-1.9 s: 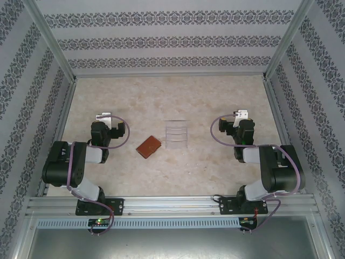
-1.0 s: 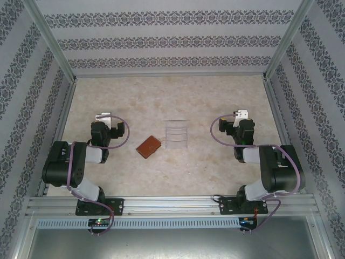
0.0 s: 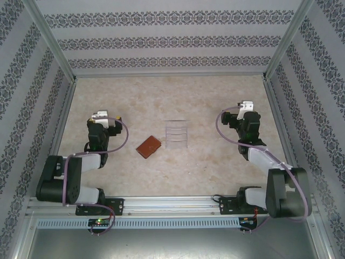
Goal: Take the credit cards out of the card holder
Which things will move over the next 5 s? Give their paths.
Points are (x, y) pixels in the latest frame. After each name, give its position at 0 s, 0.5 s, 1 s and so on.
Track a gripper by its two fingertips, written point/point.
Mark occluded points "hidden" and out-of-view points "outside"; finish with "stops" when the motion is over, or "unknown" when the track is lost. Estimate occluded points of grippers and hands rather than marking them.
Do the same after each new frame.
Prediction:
brown leather card holder: (149, 147) (149, 147) (149, 147) (149, 147) (149, 147) (149, 147) (152, 146) (155, 145) (158, 144) (161, 144) (164, 146)
robot's left gripper: (97, 118)/(117, 117) (113, 109)/(133, 110) (146, 129)/(162, 129) (153, 135)/(167, 133) (143, 142)/(157, 145) (140, 144)/(157, 150) (140, 147)/(154, 154) (146, 150)/(156, 153) (155, 145)/(163, 148) (157, 145)/(165, 148) (151, 137)/(162, 143)
robot's right gripper: (226, 110)/(245, 111) (210, 113)/(226, 114) (190, 129)/(203, 131) (185, 136)/(193, 137) (184, 136)/(193, 137) (186, 133)/(195, 134) (186, 133)/(196, 134) (185, 131)/(194, 133) (167, 130)/(175, 136) (163, 133)/(167, 137) (169, 138)/(172, 139)

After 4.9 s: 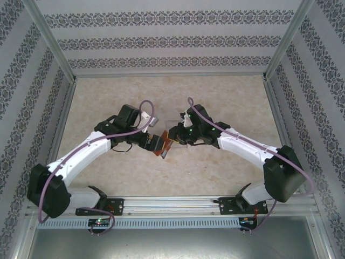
brown leather card holder: (163, 144) (169, 153) (162, 160) (161, 165) (163, 168) (163, 168) (163, 168) (163, 168) (163, 168) (160, 167) (155, 167)
robot's left gripper: (153, 140)/(164, 145) (128, 128)/(143, 128) (127, 135)/(141, 132) (131, 139)/(144, 136) (135, 147)/(148, 144) (130, 146)/(141, 142) (128, 148)/(140, 144) (128, 148)/(140, 144) (128, 149)/(140, 144) (130, 149)/(142, 145) (142, 153)/(150, 150)
robot's right gripper: (168, 137)/(170, 138) (169, 149)/(171, 147) (164, 162)/(164, 159) (166, 178)/(163, 164) (166, 171)/(168, 155) (170, 173)/(168, 161) (166, 171)/(164, 161) (165, 171)/(163, 161) (165, 170)/(164, 163) (162, 167)/(162, 163) (157, 167)/(157, 165)

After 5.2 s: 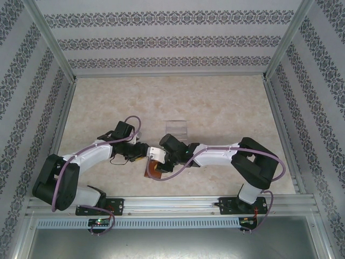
robot's left gripper: (144, 157)/(151, 154) (138, 151)/(146, 148) (132, 147)/(140, 144) (131, 148)/(139, 145) (130, 147)/(138, 144) (130, 147)/(138, 144) (130, 147)/(138, 144) (130, 147)/(138, 144) (132, 148)/(141, 146) (141, 161)/(151, 159) (142, 161)/(155, 159)
robot's right gripper: (156, 168)/(157, 161) (158, 157)/(165, 150) (160, 159)/(174, 159) (157, 161)/(173, 165) (156, 163)/(171, 167) (154, 163)/(166, 166) (158, 165)/(165, 166) (162, 167)/(167, 168) (163, 166)/(164, 166) (160, 160)/(161, 160) (160, 160)/(161, 160)

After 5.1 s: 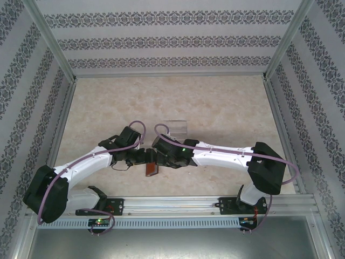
brown leather card holder: (152, 164) (151, 164) (153, 163) (154, 163) (154, 162) (157, 163) (162, 163) stops
robot's left gripper: (142, 161)/(155, 159) (140, 161)/(154, 160) (134, 159)/(147, 159) (127, 158)/(141, 158) (128, 157)/(141, 156) (138, 161)/(150, 160) (142, 164)/(151, 164) (145, 164)/(154, 164) stops
robot's right gripper: (160, 160)/(161, 160) (161, 160)/(161, 160) (165, 161)/(165, 161) (158, 156)/(159, 156) (158, 156)/(158, 156) (177, 162)/(178, 162) (185, 162)/(185, 162) (188, 164)/(192, 164) (183, 153)/(192, 153) (162, 154)/(169, 155) (167, 160)/(173, 161)

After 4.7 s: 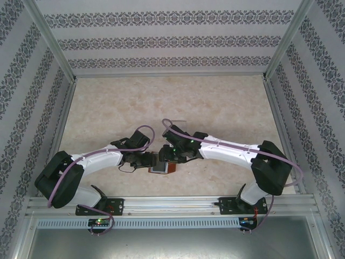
robot's right gripper: (161, 159)/(168, 159) (172, 162)/(177, 162) (176, 161)/(181, 161) (180, 153)/(188, 153) (167, 152)/(174, 153) (167, 161)/(173, 162) (168, 162)/(173, 163) (168, 162)/(173, 163) (168, 163)/(173, 163) (170, 163)/(174, 163) (170, 161)/(178, 162)

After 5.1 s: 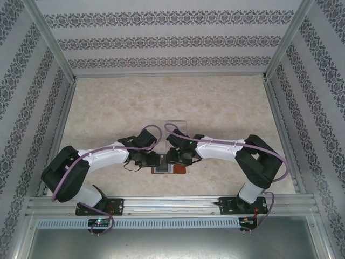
robot's right gripper: (170, 161)/(178, 162) (169, 161)/(178, 162) (168, 161)/(178, 163) (168, 161)/(178, 163) (169, 161)/(178, 163) (171, 162)/(178, 163) (169, 160)/(178, 161) (166, 161)/(171, 162) (166, 160)/(170, 161) stops

